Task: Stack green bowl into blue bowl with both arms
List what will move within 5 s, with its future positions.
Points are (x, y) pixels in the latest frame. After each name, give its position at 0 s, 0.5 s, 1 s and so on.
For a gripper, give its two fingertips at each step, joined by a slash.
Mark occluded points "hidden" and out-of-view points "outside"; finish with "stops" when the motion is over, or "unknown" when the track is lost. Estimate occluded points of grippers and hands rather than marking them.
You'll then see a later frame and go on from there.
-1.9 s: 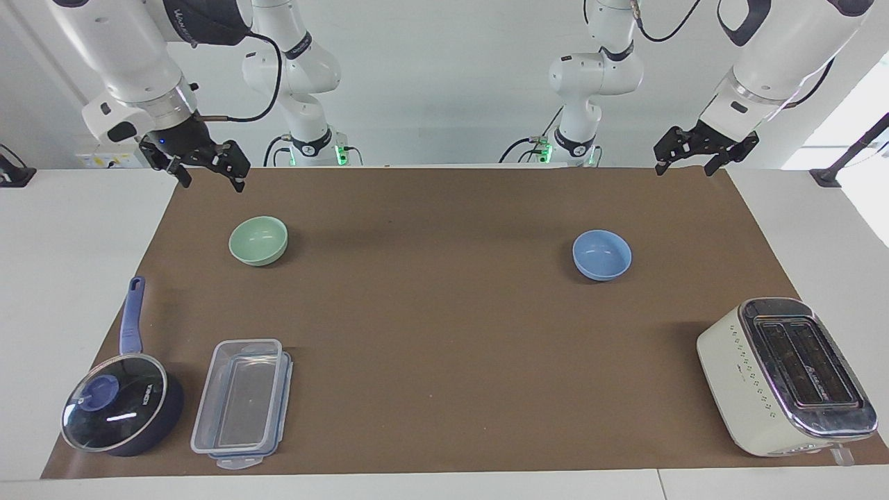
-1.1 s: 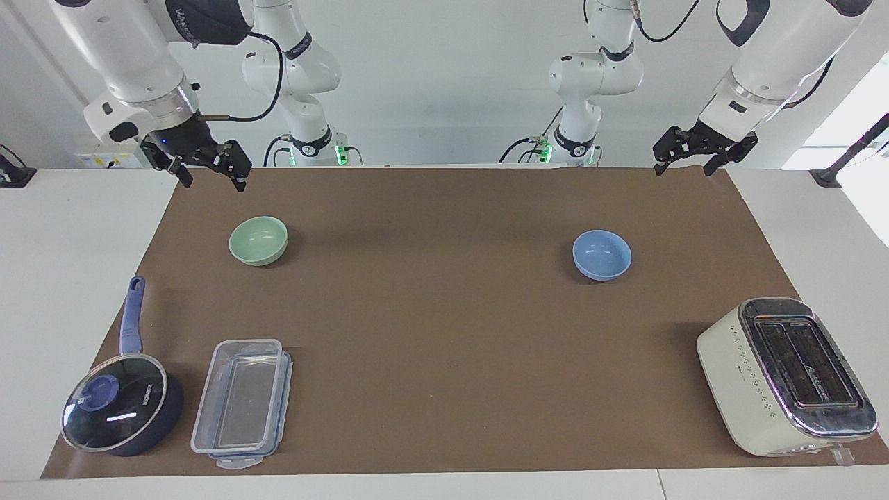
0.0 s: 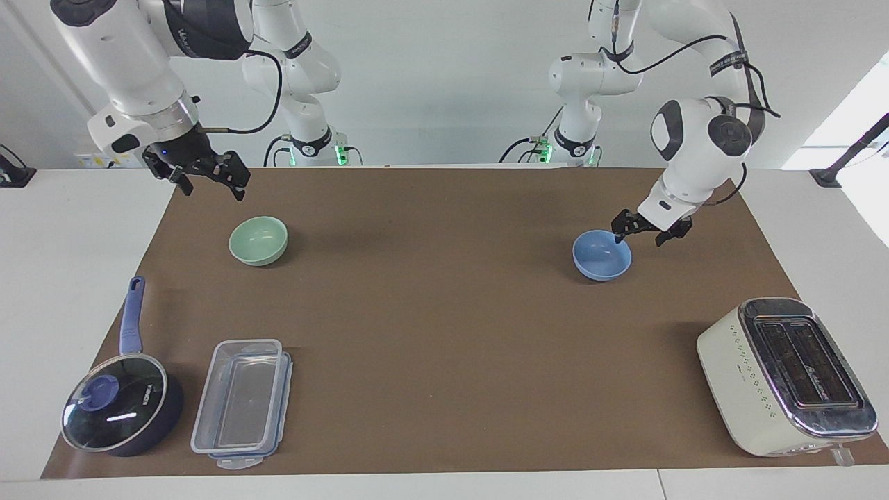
green bowl: (258, 242) (258, 242) (258, 242) (258, 242) (258, 242) (258, 237) (287, 232) (353, 231) (412, 235) (437, 240) (450, 239)
blue bowl: (601, 256) (601, 256) (600, 256) (599, 249) (497, 246) (462, 250) (452, 253) stops
robot's left gripper: (619, 242)/(656, 244) (608, 250)/(641, 253) (613, 252)/(628, 253) (625, 251)/(626, 252) (521, 245)/(523, 245) (477, 249)/(478, 249) (472, 252)/(477, 252) (516, 242)/(550, 238) (647, 222)/(688, 221) (654, 200)/(696, 199) (667, 178)/(712, 176)
robot's right gripper: (190, 192)/(239, 197) (199, 208)/(240, 213) (212, 226)/(250, 229) (209, 237)/(245, 238) (227, 242)/(240, 243) (228, 239)/(230, 239) (257, 234)/(259, 234) (326, 232)/(328, 232) (391, 240)/(393, 240) (410, 244)/(411, 244) (423, 244)/(424, 244)

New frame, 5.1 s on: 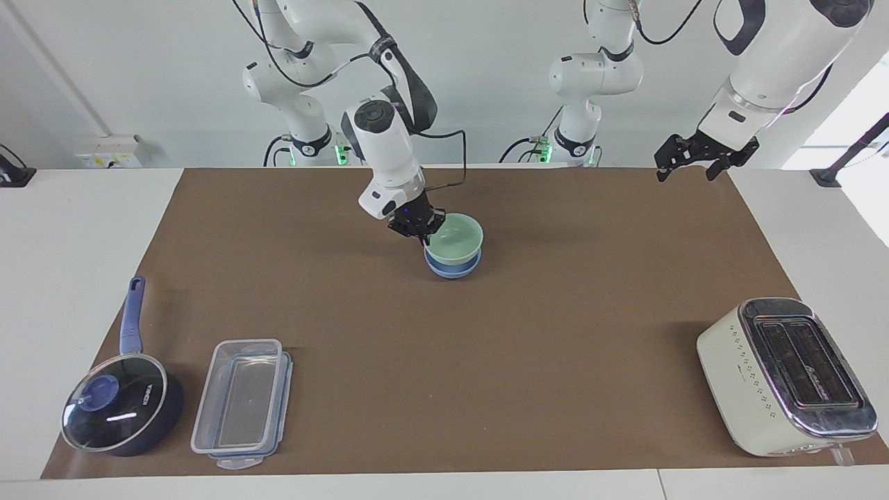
robot's right gripper: (425, 244)/(427, 244) (426, 246)/(428, 246) (424, 247)/(430, 246) (397, 241)/(433, 238) (308, 234)/(348, 234) (247, 219)/(289, 226) (215, 210)/(259, 217) (199, 190)/(246, 197) (181, 187)/(230, 192) stops

